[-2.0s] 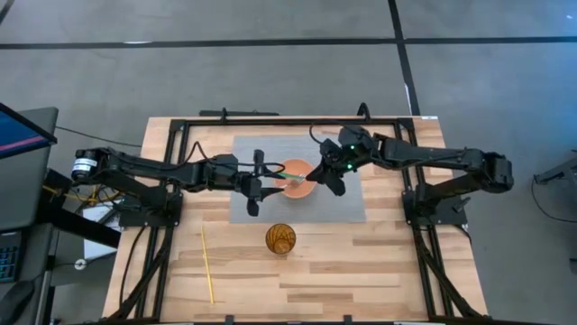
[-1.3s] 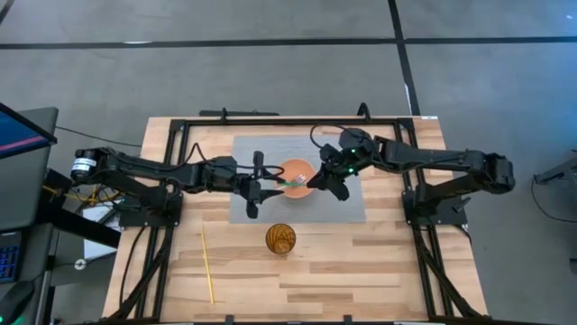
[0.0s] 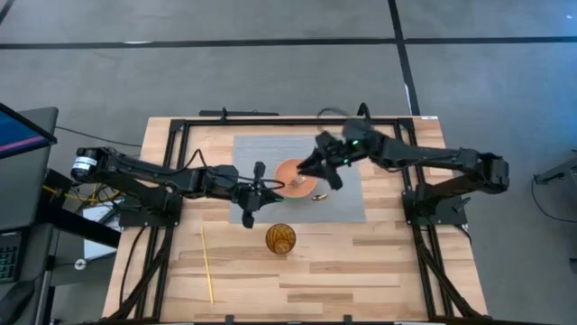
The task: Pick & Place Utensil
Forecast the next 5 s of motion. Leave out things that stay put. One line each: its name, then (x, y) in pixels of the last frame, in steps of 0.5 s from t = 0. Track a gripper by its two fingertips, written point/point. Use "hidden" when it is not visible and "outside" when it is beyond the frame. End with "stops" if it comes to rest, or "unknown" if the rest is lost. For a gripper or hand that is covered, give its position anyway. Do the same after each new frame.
green-handled spoon: (300, 198) (287, 182) stops
amber cup: (280, 239) (280, 239) (280, 239) (280, 239) (280, 239) (280, 239) (278, 239) (278, 237) (283, 237) (307, 222) (344, 179)
robot's left gripper: (283, 199)/(283, 199) (276, 183)/(276, 184) (276, 186)/(276, 187) (278, 180)/(277, 187) (272, 188)/(270, 197) (266, 193)/(265, 203) stops
robot's right gripper: (311, 163)/(309, 158) (319, 156)/(317, 150) (310, 159)/(309, 154) (310, 162)/(308, 157) (310, 177)/(308, 171) (320, 234)/(315, 227) (303, 252)/(298, 244) (295, 258)/(286, 245) (293, 249)/(289, 243) (309, 246)/(308, 246) (353, 183)/(353, 183)

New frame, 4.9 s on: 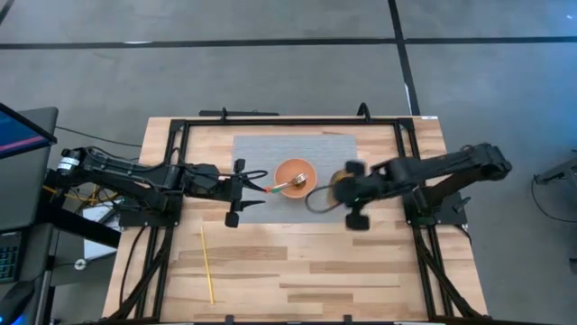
amber cup: (343, 187) (347, 149) (342, 141) (341, 143) (339, 146) stops
yellow straw: (206, 264) (206, 264) (206, 264) (206, 264) (206, 264) (206, 264) (206, 264) (206, 264) (205, 265) (206, 264) (227, 250)
robot's left gripper: (266, 191)/(265, 201) (267, 186)/(266, 195) (267, 184)/(266, 193) (266, 184)/(266, 193) (266, 184)/(266, 194) (227, 221)/(231, 226) (187, 232)/(194, 234) (201, 232)/(208, 233) (200, 232)/(206, 233) (211, 229)/(211, 229) (241, 231)/(241, 231)
robot's right gripper: (346, 197)/(346, 196) (345, 152)/(345, 152) (339, 141)/(339, 140) (333, 148)/(333, 147) (335, 148)/(336, 144) (340, 156)/(340, 152) (330, 186)/(329, 181) (313, 200)/(312, 196) (307, 202)/(306, 198) stops

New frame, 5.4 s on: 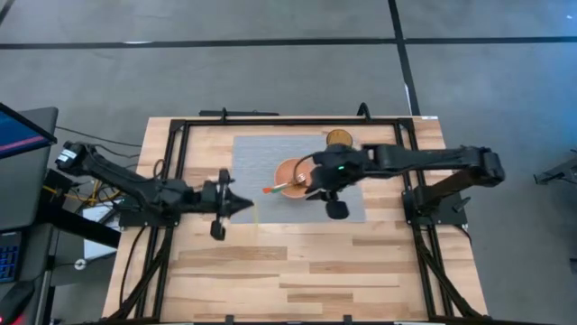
yellow straw: (255, 219) (279, 195) (300, 187) (299, 192) (299, 189) (299, 187) (299, 185) (299, 185) (301, 180) (316, 161) (350, 121)
robot's left gripper: (254, 204)/(254, 204) (276, 188)/(276, 188) (300, 180)/(300, 180) (300, 185)/(300, 186) (300, 180)/(300, 180) (300, 177)/(300, 177) (300, 174)/(300, 176) (299, 168)/(300, 174) (298, 165)/(300, 176) (283, 156)/(286, 171) (276, 160)/(278, 175)
robot's right gripper: (317, 193)/(316, 187) (323, 183)/(322, 178) (313, 195)/(311, 190) (312, 192)/(310, 186) (310, 184)/(309, 179) (309, 178)/(309, 175) (309, 175)/(309, 175) (309, 175)/(309, 175) (308, 163)/(308, 163) (322, 152)/(322, 152) (360, 118)/(360, 118)

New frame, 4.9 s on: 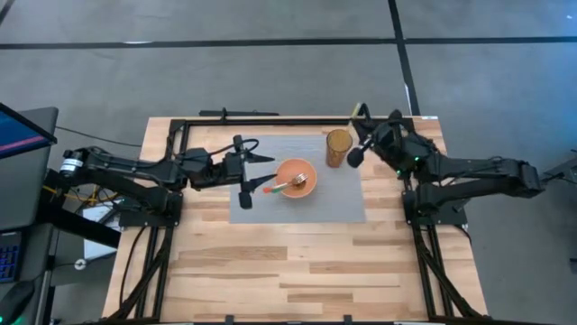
yellow straw: (352, 119) (346, 131) (341, 141) (341, 145) stops
robot's left gripper: (275, 160)/(277, 174) (276, 161)/(278, 175) (276, 161)/(278, 175) (262, 148)/(266, 161) (212, 138)/(217, 151) (205, 149)/(209, 160) (198, 149)/(201, 160) (206, 156)/(209, 167) (212, 163)/(214, 174) (219, 170)/(221, 181) (222, 174)/(224, 185)
robot's right gripper: (359, 117)/(360, 117) (345, 127)/(345, 127) (340, 127)/(345, 122) (356, 124)/(364, 115) (372, 144)/(377, 136) (380, 162)/(381, 154) (383, 163)/(385, 155) (370, 169)/(372, 162) (367, 171)/(369, 164) (365, 172)/(367, 165) (363, 174)/(366, 167)

